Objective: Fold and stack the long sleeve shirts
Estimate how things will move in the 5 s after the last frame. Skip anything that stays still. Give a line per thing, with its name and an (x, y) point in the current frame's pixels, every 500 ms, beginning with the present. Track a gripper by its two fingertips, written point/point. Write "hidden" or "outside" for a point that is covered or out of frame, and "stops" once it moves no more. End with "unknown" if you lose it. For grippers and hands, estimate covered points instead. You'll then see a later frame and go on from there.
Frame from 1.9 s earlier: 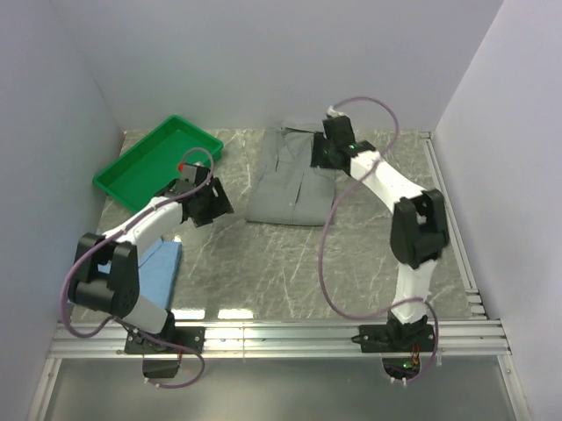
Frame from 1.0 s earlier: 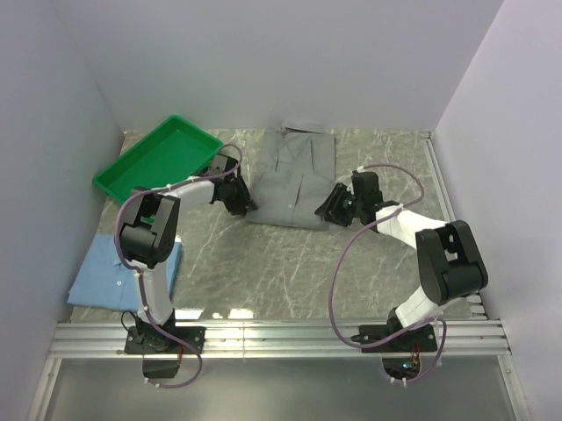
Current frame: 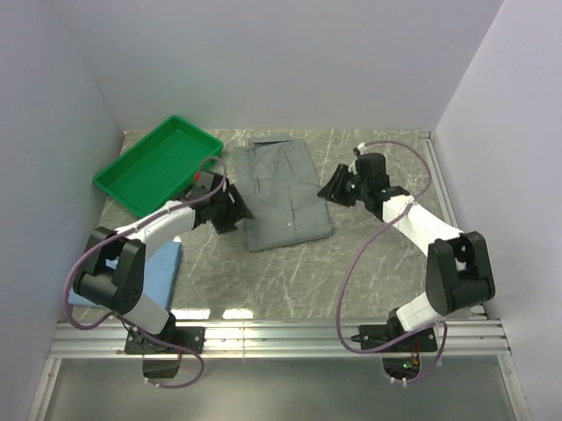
robot's left gripper: (237, 228)/(253, 217) (255, 211)/(264, 206) (240, 204)/(257, 197) (247, 203)/(251, 201) (246, 205)/(246, 205) (243, 202)/(243, 202) (225, 202)/(246, 190) (262, 243)/(270, 239) (263, 244)/(271, 240) (262, 244)/(269, 240) (260, 245)/(266, 241)
robot's right gripper: (319, 194)/(326, 197) (311, 192)/(315, 195) (316, 177)/(321, 180) (321, 200)/(327, 203) (313, 209)/(318, 212) (308, 227)/(312, 231) (310, 226)/(314, 230) (310, 226)/(314, 229) (290, 212)/(295, 214) (272, 228)/(276, 231) (293, 221)/(296, 224)

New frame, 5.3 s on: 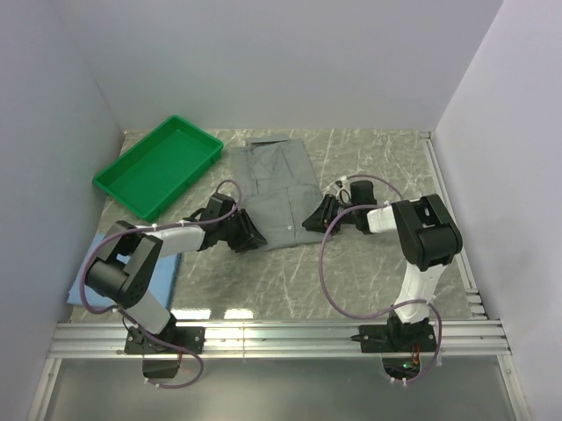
grey long sleeve shirt: (280, 193) (282, 194) (280, 194) (280, 194) (280, 194) (280, 201) (276, 219) (273, 232) stops
robot's left gripper: (256, 245)/(265, 240) (252, 201)/(261, 195) (246, 207)/(254, 202) (226, 168)/(249, 161) (239, 184)/(257, 183) (238, 198)/(254, 194) (264, 256)/(284, 248) (243, 243)/(262, 237) (223, 255)/(240, 250) (247, 232)/(275, 233) (315, 245)/(334, 262)
robot's right gripper: (303, 223)/(307, 226) (303, 180)/(307, 183) (313, 190)/(317, 194) (308, 200)/(315, 204) (317, 237)/(326, 246) (317, 236)/(323, 245) (324, 199)/(331, 206) (333, 205)/(341, 209) (327, 243)/(333, 246) (342, 216)/(359, 223) (377, 208)/(400, 227)

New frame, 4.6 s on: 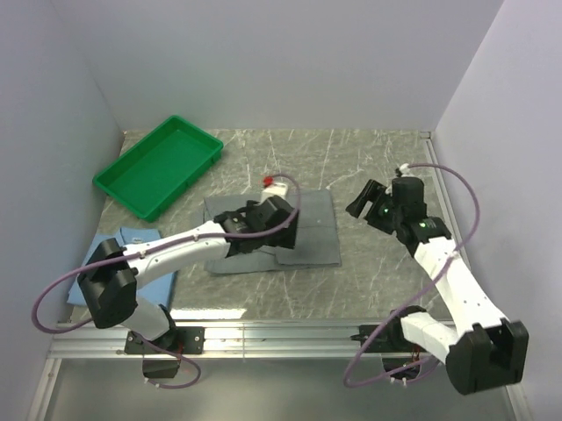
grey long sleeve shirt: (271, 232) (271, 232) (271, 232) (271, 232) (265, 229) (262, 227) (262, 228) (274, 222) (295, 214) (306, 216) (307, 217)
robot's left gripper: (262, 230)/(291, 235) (321, 249)/(338, 266) (330, 257)/(339, 269) (333, 262)/(333, 262) (319, 252)/(319, 252) (321, 250)/(321, 250) (323, 251)/(323, 251) (301, 233)/(322, 237) (227, 219)/(246, 213) (230, 241)/(244, 233) (247, 242)/(256, 236)
robot's right gripper: (348, 208)/(370, 219) (379, 208)/(402, 228) (381, 208)/(403, 228) (369, 206)/(389, 225) (351, 203)/(365, 222) (327, 217)/(338, 234) (307, 222)/(313, 229) (316, 213)/(316, 213) (335, 195)/(335, 195) (346, 185)/(346, 185) (347, 181)/(347, 181)

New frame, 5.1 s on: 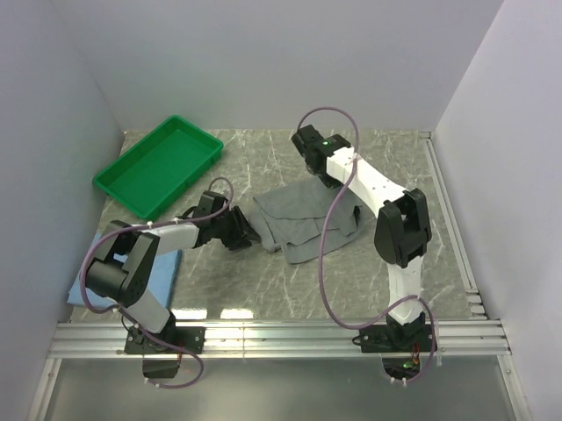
robot's left gripper: (251, 243)/(260, 237) (261, 242)/(264, 240) (263, 243)/(263, 243) (263, 243)/(263, 243) (263, 243)/(263, 243) (263, 244)/(263, 244) (263, 244)/(263, 244) (247, 240)/(259, 231) (262, 200)/(271, 194) (274, 216)/(280, 212) (273, 208)/(282, 203)
robot's right gripper: (346, 181)/(346, 181) (334, 184)/(334, 184) (318, 201)/(318, 201) (305, 214)/(305, 214) (296, 222)/(296, 222) (282, 225)/(291, 219) (276, 222)/(286, 217) (297, 222)/(307, 222) (287, 230)/(293, 230) (284, 256)/(289, 257) (286, 258)/(291, 260)

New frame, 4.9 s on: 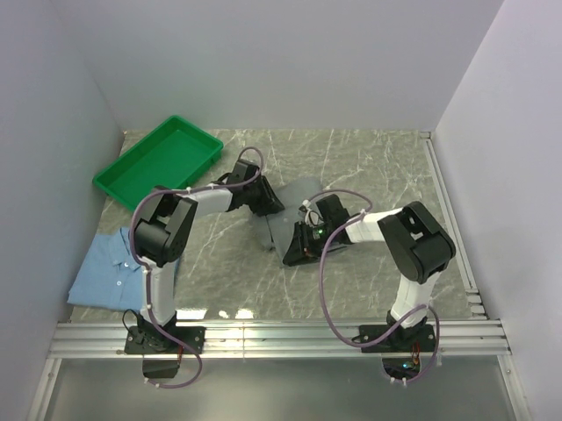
robot's left gripper: (276, 211)/(282, 207) (275, 196)/(289, 192) (283, 255)/(292, 253) (278, 239)/(289, 238) (275, 220)/(283, 216) (271, 223)/(279, 219) (270, 196)/(277, 192) (263, 198)/(270, 193) (248, 195)/(265, 186) (244, 243)/(260, 236) (249, 223)/(263, 219)
robot's right gripper: (283, 262)/(288, 263) (310, 217)/(314, 219) (322, 241)/(325, 244) (320, 205)/(323, 207) (300, 197)/(303, 200) (306, 190)/(309, 193) (289, 170)/(292, 173) (303, 181)/(305, 185) (317, 187)/(321, 191) (328, 231)/(335, 234) (307, 256)/(310, 257)

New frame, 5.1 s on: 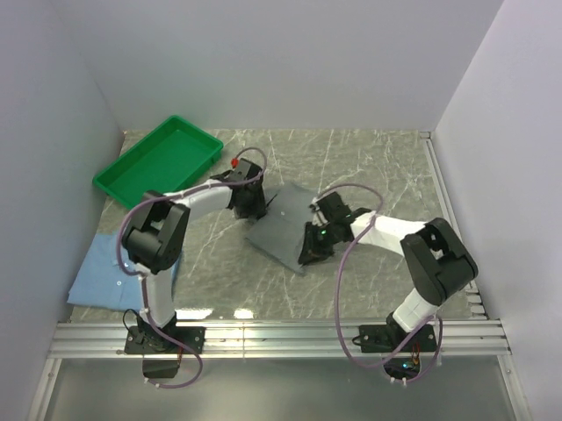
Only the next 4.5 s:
grey long sleeve shirt: (288, 226) (284, 228) (284, 228) (282, 227) (281, 225) (279, 223) (278, 223) (274, 221) stops
robot's left gripper: (250, 217)/(265, 214) (237, 193)/(259, 189) (240, 233)/(256, 228) (238, 239)/(249, 235) (221, 218)/(244, 214) (273, 217)/(299, 229) (306, 245)/(321, 264) (310, 250)/(314, 255) (305, 250)/(305, 250) (301, 249)/(301, 249)
robot's right gripper: (299, 262)/(302, 263) (281, 244)/(289, 244) (321, 221)/(327, 224) (319, 230)/(324, 233) (308, 244)/(314, 246) (351, 208)/(375, 220) (383, 204)/(405, 222) (382, 208)/(404, 227) (371, 204)/(388, 226) (342, 214)/(354, 235)

